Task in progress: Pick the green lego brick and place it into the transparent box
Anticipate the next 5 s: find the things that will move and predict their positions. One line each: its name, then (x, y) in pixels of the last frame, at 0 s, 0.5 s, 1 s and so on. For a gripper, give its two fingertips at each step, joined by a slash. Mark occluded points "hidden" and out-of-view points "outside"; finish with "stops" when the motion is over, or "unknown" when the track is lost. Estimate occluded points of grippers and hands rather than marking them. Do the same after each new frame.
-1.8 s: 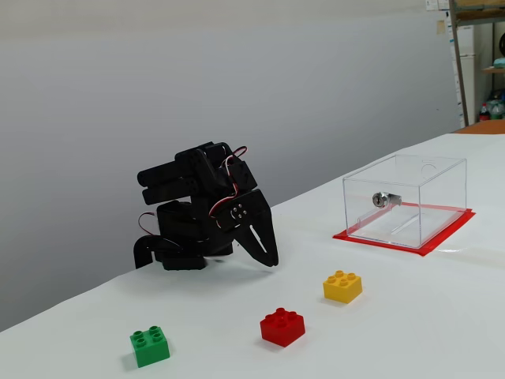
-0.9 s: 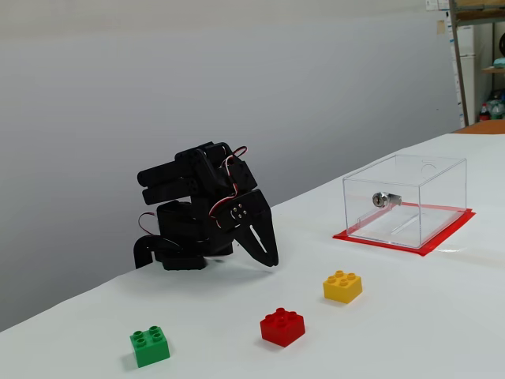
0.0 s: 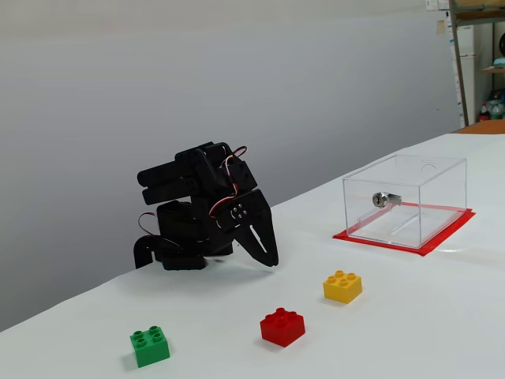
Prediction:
gripper: (275, 264)/(274, 264) (275, 264)/(275, 264) (259, 244)/(259, 244) (225, 226)/(225, 226) (190, 233)/(189, 233) (158, 269)/(156, 269) (153, 291)/(147, 292) (171, 296)/(100, 312) (178, 327)/(106, 346) (179, 338)/(109, 359) (179, 342)/(125, 358)

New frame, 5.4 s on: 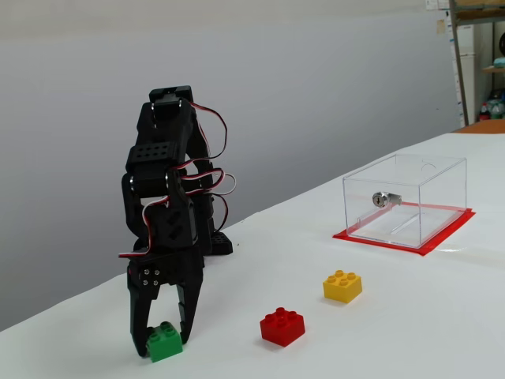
green lego brick: (163, 343) (157, 324) (170, 266) (226, 190) (275, 146) (312, 122) (346, 118) (374, 126) (392, 135) (405, 155) (406, 204)
gripper: (176, 344)/(142, 354) (172, 342)/(145, 349) (180, 281)/(151, 284) (246, 215)/(219, 221) (307, 159)/(288, 166) (336, 131)/(331, 136) (342, 130)/(347, 134) (368, 136)/(375, 140) (382, 149)/(391, 153) (388, 150)/(397, 154) (386, 153)/(403, 160)

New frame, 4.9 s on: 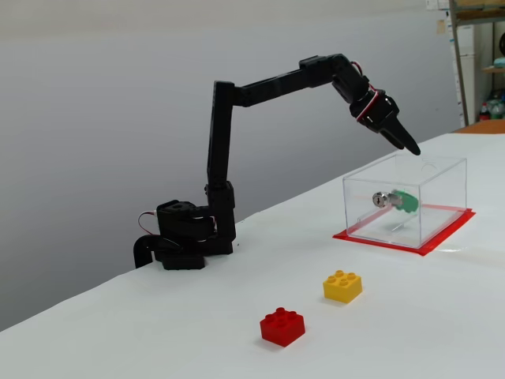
green lego brick: (405, 201) (409, 216) stops
gripper: (386, 152)/(404, 160) (386, 153)/(390, 154) (379, 144)/(379, 144) (380, 113)/(380, 113) (328, 165)/(328, 165) (285, 217)/(285, 217) (278, 234)/(278, 234) (283, 252)/(283, 252) (282, 261)/(282, 261) (275, 263)/(275, 263) (274, 263)/(274, 263)

